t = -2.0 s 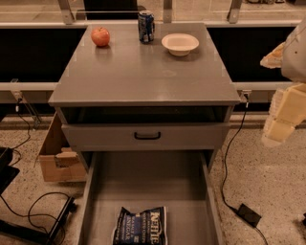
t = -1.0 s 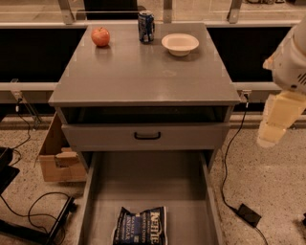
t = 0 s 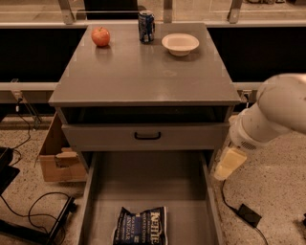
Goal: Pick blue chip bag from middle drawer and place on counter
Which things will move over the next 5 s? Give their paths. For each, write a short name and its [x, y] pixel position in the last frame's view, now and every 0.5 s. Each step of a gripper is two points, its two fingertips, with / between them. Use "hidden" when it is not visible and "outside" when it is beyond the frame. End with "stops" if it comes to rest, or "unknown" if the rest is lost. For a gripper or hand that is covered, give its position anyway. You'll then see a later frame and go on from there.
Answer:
blue chip bag: [141, 231] [141, 231] [141, 231] [141, 231] [141, 231] [141, 231] [141, 231] [137, 226] [144, 201] [150, 176] [174, 141]
robot gripper: [219, 177]/[230, 120] [206, 187]/[221, 135] [203, 185]/[219, 133] [184, 200]/[197, 152] [164, 217]/[175, 170] [145, 233]/[158, 188] [131, 240]/[143, 205] [130, 228]/[138, 206] [138, 202]/[146, 184] [146, 175]/[153, 161] [170, 139]/[178, 126]

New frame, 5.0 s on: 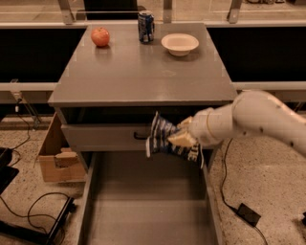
blue chip bag: [174, 141] [189, 108] [190, 82] [181, 49] [163, 24] [133, 34] [113, 63] [108, 65] [107, 67] [107, 70] [109, 70]
robot gripper: [170, 139]/[178, 126] [182, 106]/[190, 92] [182, 79]/[189, 66] [174, 45]/[182, 30] [156, 15]/[164, 2] [128, 27]/[135, 15] [110, 58]/[117, 50] [106, 59]/[113, 51] [102, 62]/[111, 51] [97, 63]/[110, 46] [93, 58]/[113, 33]

